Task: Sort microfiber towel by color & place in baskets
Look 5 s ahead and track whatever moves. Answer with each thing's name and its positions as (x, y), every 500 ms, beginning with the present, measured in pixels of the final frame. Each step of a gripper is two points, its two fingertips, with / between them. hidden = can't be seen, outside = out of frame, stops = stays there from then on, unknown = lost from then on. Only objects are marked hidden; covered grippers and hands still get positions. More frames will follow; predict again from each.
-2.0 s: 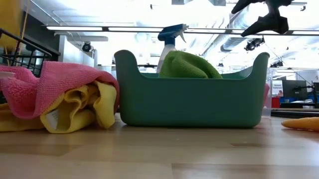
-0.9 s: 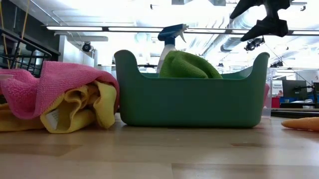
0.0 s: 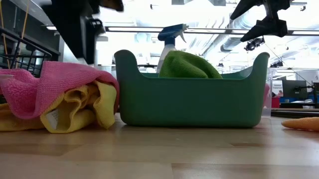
pink towel: (57, 87) (75, 60) (109, 18) (163, 6) (181, 23) (187, 35) (191, 42) (192, 39) (192, 33) (222, 38) (230, 58)
yellow towel with white tag: (78, 106) (74, 107) (68, 107) stops
yellow towel: (35, 109) (37, 106) (40, 102) stops
robot's left gripper: (91, 64)/(82, 59) (89, 71)/(88, 71) outside outside (180, 4)/(180, 4) (186, 16)/(186, 16) (190, 17)/(190, 17) (190, 13)/(190, 13) (191, 9)/(191, 9) (162, 14)/(166, 12) (140, 11)/(144, 6)
robot's right gripper: (232, 20)/(241, 40) (232, 20)/(241, 40) outside/(223, 16) outside outside/(206, 9) (198, 9)/(205, 19) (192, 20)/(201, 27) (192, 16)/(199, 22) (194, 19)/(195, 20) (222, 26)/(222, 26) (230, 67)/(230, 67)

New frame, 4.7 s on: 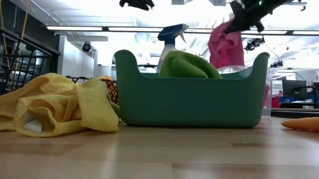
pink towel: (226, 46) (232, 66) hidden hidden hidden hidden hidden hidden hidden hidden hidden
orange towel: (307, 124) (307, 124) (307, 124) (307, 124) (302, 104) (294, 72) (286, 39) (162, 14) (152, 13) (161, 9) (159, 5)
robot's left gripper: (149, 10)/(153, 7) (138, 9)/(141, 2) (136, 3)/outside outside outside outside outside outside outside outside outside
robot's right gripper: (225, 34)/(225, 34) (230, 70)/(231, 70) (229, 49)/(238, 57) outside/(281, 19) outside outside (274, 1)/(274, 2) outside outside outside outside

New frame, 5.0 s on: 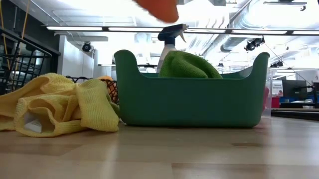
orange towel: (159, 5) (161, 7) (153, 12) (125, 28) (98, 53) (85, 74) (85, 79) stops
robot's left gripper: outside outside outside outside (105, 32)/(105, 32) (79, 68)/(80, 68) (81, 69)/(88, 68) (94, 44)/(100, 32) (81, 77)/(86, 69) (92, 99)/(99, 95) (92, 99)/(98, 96)
robot's right gripper: outside outside outside outside outside/(210, 6) (221, 25)/(230, 32) (220, 26)/(228, 34) stops

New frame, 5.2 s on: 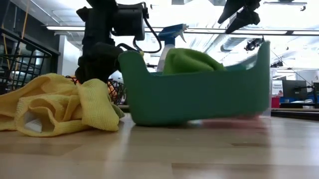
yellow towel with white tag: (70, 107) (84, 96) (80, 66) (44, 37) hidden (1, 92) (1, 93) (1, 95) stops
green plastic basket: (195, 91) (194, 95) stops
robot's left gripper: (90, 105)/(96, 103) (92, 89)/(92, 89) outside outside outside outside outside outside outside (140, 13)/outside outside
robot's right gripper: (219, 24)/(227, 33) (219, 23)/(226, 33) (217, 22)/(224, 31) (209, 18)/(217, 27) (204, 14)/(213, 29) (205, 5)/(214, 23) outside/(217, 18) outside/(223, 14) outside/(276, 20) outside outside

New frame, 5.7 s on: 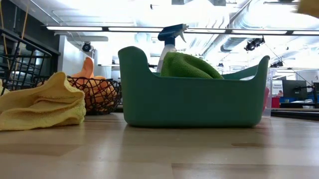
yellow towel: (310, 5) (248, 3) hidden hidden hidden hidden hidden hidden (19, 55) hidden (11, 60)

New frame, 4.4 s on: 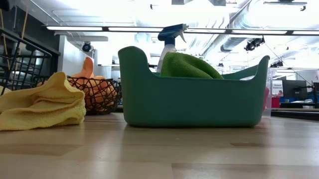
yellow towel: (44, 104) (44, 104) (44, 104) (44, 104) (48, 103) (59, 104) (59, 104) (59, 104) (60, 100) (67, 80) (73, 59)
green towel: (191, 74) (191, 74) (191, 74) (191, 74) (191, 74) (191, 74) (191, 74) (191, 74) (191, 74) (187, 74) (183, 73)
robot's left gripper: outside outside (78, 48)/(78, 39) (73, 91)/(72, 90) (68, 103)/(65, 105) (76, 63)/(76, 63) (80, 37)/(80, 37) (83, 60)/(74, 55) (85, 91)/(72, 88) (81, 108)/(76, 108) (86, 63)/(86, 63)

